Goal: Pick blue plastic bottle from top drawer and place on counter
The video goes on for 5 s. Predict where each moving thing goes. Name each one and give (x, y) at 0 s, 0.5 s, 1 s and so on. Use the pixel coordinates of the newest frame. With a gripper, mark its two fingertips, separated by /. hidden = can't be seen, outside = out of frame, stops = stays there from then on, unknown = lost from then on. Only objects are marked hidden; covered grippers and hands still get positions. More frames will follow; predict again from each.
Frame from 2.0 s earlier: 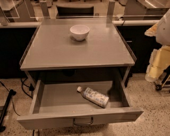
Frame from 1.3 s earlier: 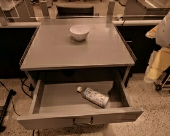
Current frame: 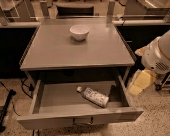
robot gripper with yellow fingers: (131, 94)/(135, 52) (127, 97)/(135, 57) (117, 97)/(130, 66) (109, 98)/(121, 74) (101, 99)/(113, 83) (95, 104)/(107, 86) (91, 107)/(103, 90) (91, 108)/(103, 89) (91, 105)/(102, 90) (94, 100)/(100, 88) (91, 104)/(102, 87)

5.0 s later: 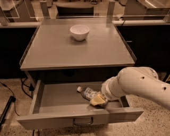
clear plastic bottle with blue label: (94, 97) (94, 97) (94, 97) (94, 97) (94, 97) (94, 96) (94, 96) (94, 95) (94, 95) (93, 93) (92, 87)
robot gripper with yellow fingers: (91, 104)/(102, 87) (90, 104)/(101, 88) (89, 103)/(100, 89) (89, 105)/(100, 90) (91, 107)/(101, 92) (92, 105)/(101, 92) (93, 102)/(101, 92) (95, 103)/(101, 91) (96, 103)/(101, 90) (97, 101)/(101, 87) (96, 95)/(100, 80)

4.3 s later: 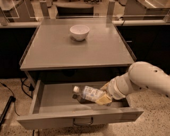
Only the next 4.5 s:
clear plastic bottle with blue label: (94, 95) (93, 89) (92, 83) (91, 77) (90, 72) (90, 65) (87, 54) (85, 52) stops
robot gripper with yellow fingers: (97, 103)/(101, 89) (96, 97)/(100, 82) (96, 91)/(99, 76) (96, 85)/(98, 70) (95, 80)/(98, 64) (95, 72)/(97, 57) (92, 61)/(94, 47) (90, 58)/(92, 45) stops

